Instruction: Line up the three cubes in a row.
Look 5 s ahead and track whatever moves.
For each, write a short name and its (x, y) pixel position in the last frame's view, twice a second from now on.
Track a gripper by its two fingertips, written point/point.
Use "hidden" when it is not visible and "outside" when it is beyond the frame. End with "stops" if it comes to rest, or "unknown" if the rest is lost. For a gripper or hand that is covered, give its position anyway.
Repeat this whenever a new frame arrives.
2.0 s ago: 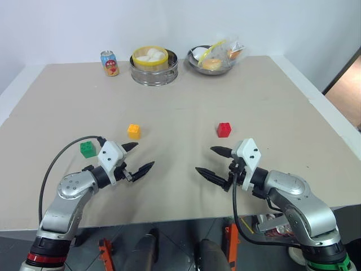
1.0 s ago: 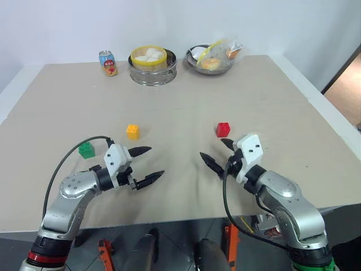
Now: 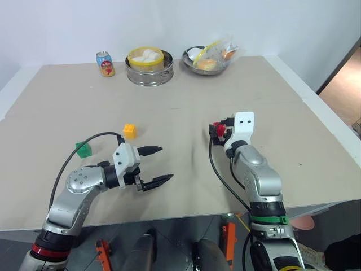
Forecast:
red cube: (219, 129) (205, 130) (187, 131) (182, 147) (184, 156) (186, 165) stops
left gripper: (163, 148)/(174, 174) (161, 151)/(172, 177) (158, 154)/(169, 180) (156, 154)/(167, 180) (153, 154)/(164, 180) (151, 154)/(161, 180) (117, 128)/(138, 141) (72, 119)/(102, 124) (60, 135)/(90, 137) (64, 144)/(92, 144) (73, 150)/(87, 148)
right gripper: (225, 124)/(210, 125) (209, 124)/(196, 130) (190, 125)/(179, 134) (181, 139)/(175, 155) (180, 146)/(177, 166) (178, 154)/(179, 178) (164, 137)/(158, 166) (166, 137)/(158, 165) (162, 136)/(155, 165) stops

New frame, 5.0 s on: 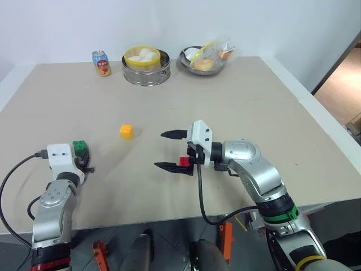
green cube: (81, 148) (129, 162) (157, 164) stops
yellow cube: (127, 132) (127, 132) (124, 133) (124, 133) (124, 133) (124, 132) (125, 132) (124, 132) (124, 132) (125, 139) (125, 167)
left gripper: (73, 150)/(87, 148) (125, 159)/(135, 166) (155, 156)/(159, 171) (158, 160)/(161, 173) (157, 158)/(160, 172) (133, 142)/(145, 155) (109, 126)/(129, 138) (109, 129)/(133, 131) (116, 131)/(129, 130) (120, 134)/(132, 139) (125, 158)/(129, 171)
right gripper: (160, 135)/(154, 164) (168, 137)/(163, 167) (177, 153)/(173, 183) (179, 154)/(174, 185) (179, 154)/(174, 185) (179, 150)/(173, 181) (178, 147)/(172, 177) (177, 132)/(166, 158) (181, 120)/(166, 141) (182, 122)/(169, 144) (180, 131)/(170, 157)

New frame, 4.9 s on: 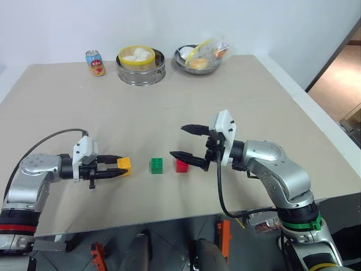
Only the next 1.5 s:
left gripper: (124, 158)/(129, 171) (128, 159)/(131, 172) (130, 159)/(132, 172) (127, 156)/(128, 179)
right gripper: (180, 128)/(169, 152) (179, 147)/(174, 176) (177, 153)/(175, 184) (177, 150)/(172, 180)

